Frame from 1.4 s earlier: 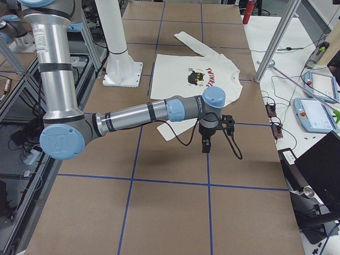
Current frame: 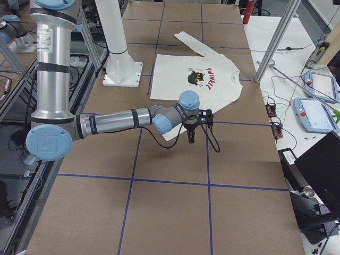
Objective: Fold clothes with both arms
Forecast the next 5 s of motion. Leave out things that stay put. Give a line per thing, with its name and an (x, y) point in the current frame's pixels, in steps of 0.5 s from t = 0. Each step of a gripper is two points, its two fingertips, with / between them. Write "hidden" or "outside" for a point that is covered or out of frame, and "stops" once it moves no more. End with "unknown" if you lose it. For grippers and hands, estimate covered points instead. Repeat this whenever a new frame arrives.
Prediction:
robot's left gripper: outside outside outside outside outside outside outside outside outside outside (188, 2)/(184, 4)
robot's right gripper: (190, 125)/(191, 140) (179, 121)/(176, 135) (173, 125)/(170, 137) (171, 131)/(167, 143) (169, 134)/(166, 143) (168, 137)/(168, 138) (173, 118)/(173, 118) (195, 74)/(195, 74) (206, 54)/(206, 54) (204, 46)/(201, 52) (210, 60)/(204, 70)

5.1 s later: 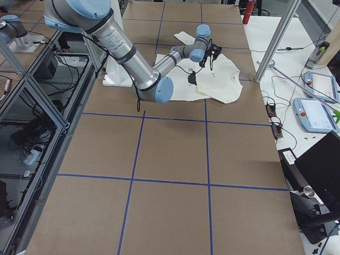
robot's left gripper: (187, 3)/(184, 5) (184, 8)/(182, 10) (185, 16)/(183, 20) (185, 27)/(184, 30) (183, 30)/(182, 33) (182, 32)/(181, 34) (182, 32)/(181, 34) (183, 34)/(183, 34) (186, 37)/(185, 37) (190, 54)/(190, 54) (197, 74)/(197, 74)
robot's right gripper: (210, 63)/(204, 73) (209, 79)/(204, 92) (210, 92)/(206, 106) (207, 98)/(204, 112) (207, 99)/(203, 113) (207, 100)/(204, 114) (207, 100)/(204, 114) (207, 100)/(203, 114) (206, 101)/(202, 115) (202, 109)/(198, 124) (196, 115)/(193, 131)

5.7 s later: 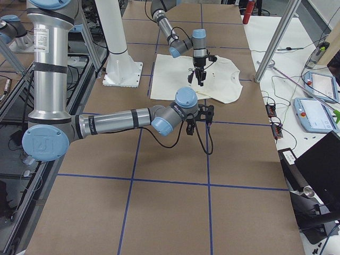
robot's left gripper: (199, 86)/(201, 87) (192, 75)/(194, 76) (191, 51)/(192, 52) (190, 47)/(191, 47) (188, 47)/(189, 47) (188, 47)/(189, 47) (187, 47)/(189, 47) (187, 47)/(188, 47) (182, 48)/(183, 48) (166, 48)/(168, 51) (158, 54)/(159, 57)
robot's right gripper: (195, 115)/(193, 131) (195, 101)/(191, 115) (171, 85)/(164, 96) (153, 88)/(147, 97) (152, 93)/(145, 101) (153, 94)/(147, 101) (153, 96)/(149, 100) (152, 97)/(151, 98) (154, 93)/(154, 94) (154, 91)/(153, 91) (153, 91)/(153, 91)

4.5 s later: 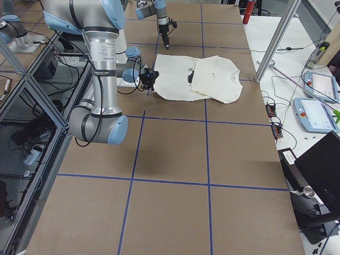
robot's left gripper: (166, 49)/(168, 51) (158, 54)/(159, 57) (158, 56)/(159, 58) (158, 56)/(158, 56) (155, 45)/(155, 45) (157, 39)/(157, 39) (189, 44)/(189, 45) (205, 51)/(205, 51) (209, 54)/(209, 54) stops
robot's right gripper: (154, 91)/(153, 91) (153, 91)/(153, 91) (153, 91)/(153, 91) (153, 91)/(152, 91) (145, 83)/(144, 83) (148, 73)/(148, 73) (178, 78)/(178, 78) (200, 90)/(200, 91) (207, 99)/(207, 99) (213, 96)/(212, 96) (215, 97)/(215, 97)

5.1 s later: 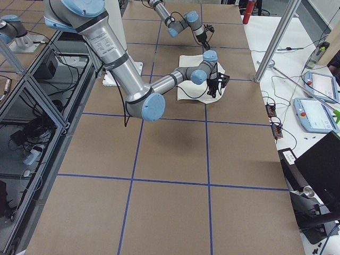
white long-sleeve shirt: (201, 79) (201, 79) (201, 79) (201, 79) (201, 79) (200, 80) (191, 84) (181, 88) (173, 92) (166, 94) (166, 94)
robot's left gripper: (210, 54)/(210, 54) (210, 51)/(211, 53) (209, 48)/(210, 49) (209, 48)/(210, 49) (208, 47)/(209, 48) (207, 46)/(208, 47) (207, 46)/(208, 48) (207, 45)/(208, 46) (203, 45)/(204, 45) (188, 50)/(190, 50) (172, 63)/(175, 63)
robot's right gripper: (214, 97)/(214, 97) (211, 93)/(207, 100) (190, 90)/(184, 100) (183, 93)/(177, 101) (182, 94)/(176, 102) (180, 97)/(179, 99) (180, 96)/(179, 97) (160, 93)/(160, 93) (134, 90)/(134, 91) (139, 90)/(135, 95) (172, 83)/(165, 93)

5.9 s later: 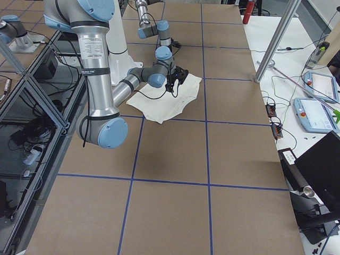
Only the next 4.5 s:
white long-sleeve shirt: (166, 94) (166, 94) (166, 94) (166, 94) (166, 94) (166, 94) (170, 90) (176, 86) (186, 81) (197, 77)
robot's left gripper: (169, 69)/(172, 71) (171, 67)/(173, 68) (170, 66)/(173, 68) (168, 66)/(171, 68) (168, 67)/(171, 68) (168, 68)/(170, 69) (169, 68)/(169, 68) (185, 58)/(185, 58) (218, 57)/(218, 57) (220, 54)/(221, 56)

